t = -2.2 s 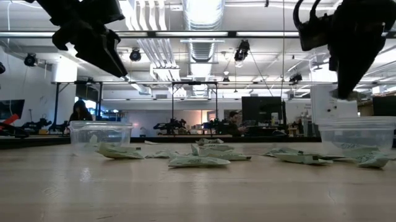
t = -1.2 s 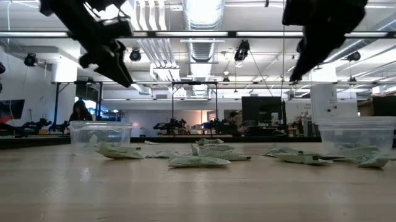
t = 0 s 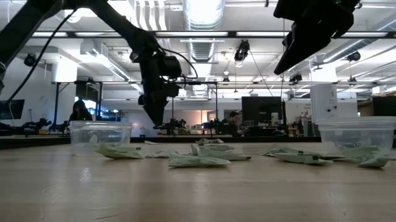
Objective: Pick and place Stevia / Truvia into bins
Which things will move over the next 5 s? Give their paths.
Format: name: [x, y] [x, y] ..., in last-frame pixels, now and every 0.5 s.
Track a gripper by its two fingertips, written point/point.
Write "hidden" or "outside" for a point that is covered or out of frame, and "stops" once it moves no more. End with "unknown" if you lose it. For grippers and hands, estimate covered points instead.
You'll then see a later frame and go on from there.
green sweetener packet: [152, 142] [152, 142] [152, 142] [152, 142] [152, 142] [152, 142] [154, 143] [156, 143] [160, 144] [165, 144] [165, 144]
robot's left gripper: [156, 125]/[159, 125] [150, 129]/[156, 130] [153, 129]/[159, 129] [149, 121]/[156, 121] [148, 124]/[157, 124] [149, 139]/[158, 140] [152, 139]/[161, 139] [151, 145]/[161, 145] [162, 146]/[172, 144] [159, 131]/[166, 131] [164, 127]/[166, 126]
robot's right gripper: [279, 72]/[276, 73] [279, 72]/[276, 73] [279, 72]/[277, 73] [283, 76]/[280, 76] [284, 76]/[281, 76] [290, 83]/[287, 83] [294, 83]/[291, 83] [294, 73]/[292, 73] stops

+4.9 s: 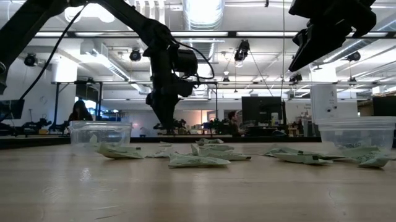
green sweetener packet: [165, 144] [165, 144] [165, 144] [165, 144] [165, 144] [165, 144] [165, 144] [164, 144] [164, 144] [164, 141] [164, 125]
robot's left gripper: [165, 126]/[168, 126] [166, 127]/[169, 126] [160, 132]/[171, 131] [157, 142]/[171, 141] [159, 144]/[172, 142] [160, 143]/[170, 142] [157, 147]/[166, 146] [158, 146]/[165, 146] [160, 146]/[163, 146] [162, 146]/[162, 146] [163, 127]/[163, 127]

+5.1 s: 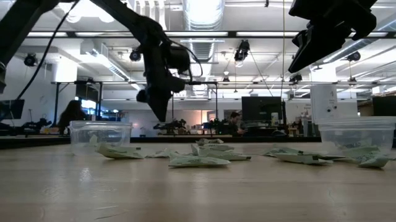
green sweetener packet: [164, 122] [153, 87] [111, 105] [108, 118] [105, 145] stops
robot's left gripper: [162, 121]/[162, 121] [151, 88]/[151, 88] [110, 105]/[110, 105] [107, 115]/[106, 114] [134, 105]/[130, 105] [144, 113]/[138, 111] [152, 98]/[144, 94] [156, 98]/[150, 95] [150, 120]/[141, 121] [157, 109]/[151, 109] [155, 115]/[148, 116]
robot's right gripper: [292, 71]/[291, 72] [291, 70]/[290, 71] [287, 67]/[286, 67] [284, 64]/[283, 64] [273, 52]/[272, 53] [273, 67]/[271, 68] [272, 71]/[271, 72] [274, 76]/[273, 77] [275, 78]/[274, 78] [287, 87]/[280, 91] [287, 100]/[275, 108]

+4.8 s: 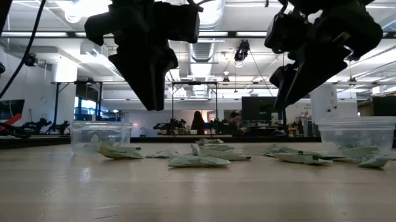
green sweetener packet: [119, 152] [119, 152] [119, 152] [119, 152] [119, 152] [119, 151] [116, 150] [122, 139] [127, 122] [121, 105] [111, 121]
robot's left gripper: [159, 109]/[152, 109] [147, 121]/[140, 122] [139, 136]/[130, 140] [138, 136]/[129, 140] [145, 136]/[136, 140] [139, 153]/[129, 158] [136, 156]/[129, 159] [135, 155]/[135, 155] [157, 110]/[157, 110] [143, 97]/[143, 97] [117, 117]/[117, 117]
robot's right gripper: [288, 102]/[278, 109] [281, 92]/[270, 98] [287, 80]/[276, 86] [289, 76]/[279, 81] [288, 76]/[279, 81] stops

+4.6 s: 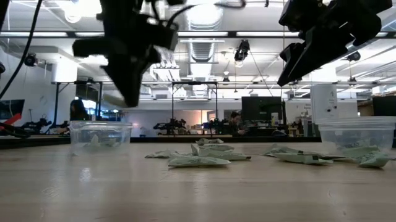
green sweetener packet: [119, 102] [109, 125] [103, 140] stops
green sweetener packet: [283, 152] [283, 152] [283, 152] [283, 152] [282, 152] [282, 152] [285, 152] [292, 152] [296, 152] [296, 153] [292, 149]
robot's left gripper: [135, 106]/[135, 106] [117, 116]/[116, 116] [123, 102]/[116, 106] [123, 64]/[119, 65] [122, 66]/[119, 67] [122, 68]/[118, 69] [122, 68]/[118, 69] stops
robot's right gripper: [290, 80]/[280, 84] [288, 78]/[278, 83] [277, 71]/[266, 77] [280, 109]/[269, 114] [280, 144]/[274, 144] [279, 148]/[273, 148] [276, 146]/[274, 146] [274, 144]/[274, 144] [284, 143]/[279, 145] [290, 148]/[282, 150] [291, 154]/[285, 155]

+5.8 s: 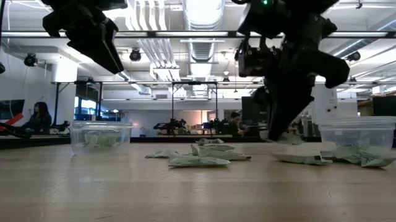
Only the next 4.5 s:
green sweetener packet: [282, 138] [301, 129] [320, 121] [340, 113] [344, 127] [346, 147] stops
robot's left gripper: [122, 70]/[119, 72] [124, 69]/[120, 71] [127, 67]/[124, 68] [135, 61]/[132, 62] [134, 62]/[131, 63] [143, 61]/[140, 62] [178, 94]/[174, 96] [190, 111]/[186, 113] [198, 120]/[195, 121] [200, 129]/[198, 131]
robot's right gripper: [272, 137]/[272, 137] [285, 99]/[285, 99] [324, 102]/[324, 102] [332, 115]/[332, 115] [341, 112]/[337, 114] [307, 74]/[301, 79] [277, 44]/[271, 49] [288, 60]/[282, 63] [288, 56]/[283, 58] [292, 52]/[288, 54]

